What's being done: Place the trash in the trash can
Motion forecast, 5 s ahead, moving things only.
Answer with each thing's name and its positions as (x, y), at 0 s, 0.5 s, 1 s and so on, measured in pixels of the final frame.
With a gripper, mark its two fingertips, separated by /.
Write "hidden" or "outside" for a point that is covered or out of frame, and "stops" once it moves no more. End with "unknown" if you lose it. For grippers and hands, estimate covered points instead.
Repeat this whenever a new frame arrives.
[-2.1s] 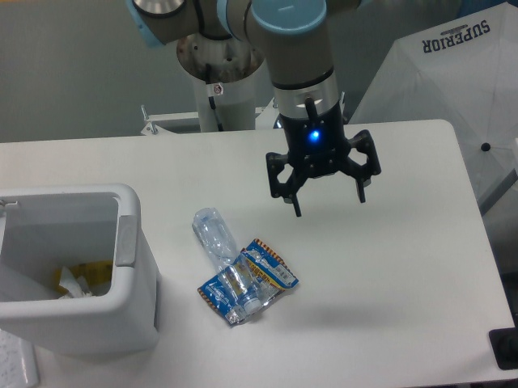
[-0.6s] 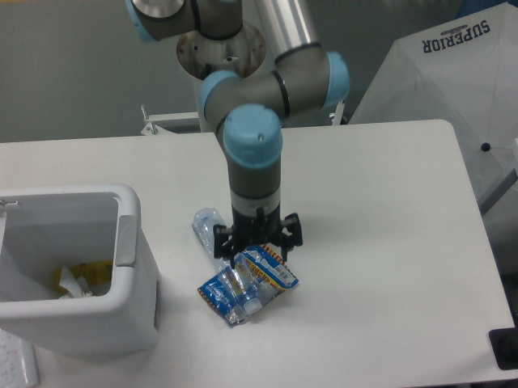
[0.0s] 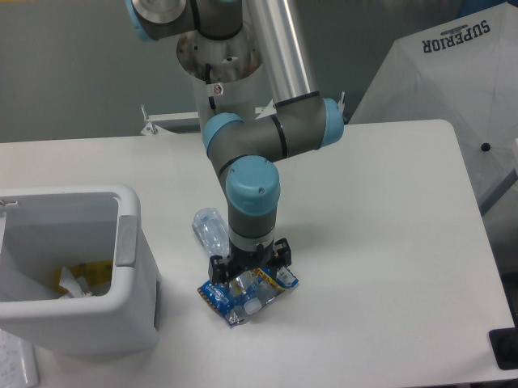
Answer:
clear plastic bottle: (227, 259) (227, 259) (228, 258) (229, 257) (231, 255) (232, 257) (243, 264) (267, 279) (291, 294) (239, 268) (186, 241)
gripper: (272, 276)/(230, 288) (267, 281)/(225, 293) (265, 283)/(229, 294) (265, 284)/(229, 294) (263, 285)/(231, 294) (265, 285)/(232, 293) (264, 286)/(234, 293) (271, 292)/(239, 299) (337, 320)/(294, 333) (351, 270)/(301, 286) (266, 234)/(206, 245)

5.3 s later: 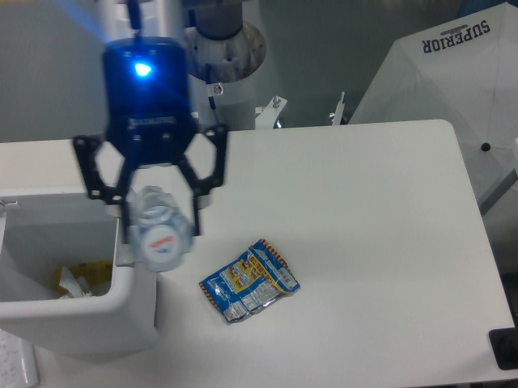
clear plastic bottle: (157, 226) (77, 248) (68, 257) (98, 256) stops
gripper: (199, 232)/(136, 239) (89, 246)/(23, 245) (68, 255)/outside (225, 225)/(158, 235) (319, 204)/(270, 220) (324, 230)/(281, 244) (306, 248)/(265, 262) (294, 257)/(255, 271) (286, 263)/(256, 274) (275, 269)/(263, 273) (275, 273)/(272, 274)

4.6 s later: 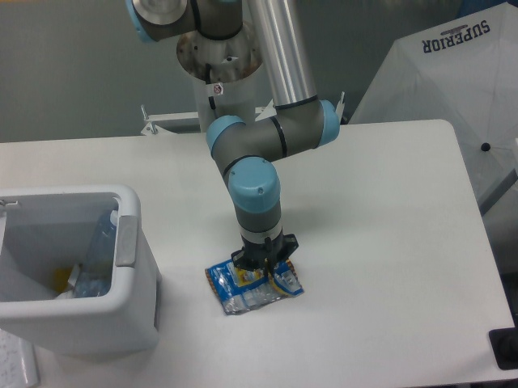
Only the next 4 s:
blue snack wrapper: (254, 280) (244, 285) (299, 314) (270, 285) (189, 233) (58, 204) (51, 242) (56, 255) (46, 279)
gripper: (273, 270)/(265, 272) (277, 275)/(275, 276) (295, 278)/(292, 279) (285, 249)/(282, 249) (166, 159)/(161, 158) (24, 138)/(19, 137) (28, 185)/(22, 183) (52, 207)/(35, 203) (123, 224)/(57, 210)

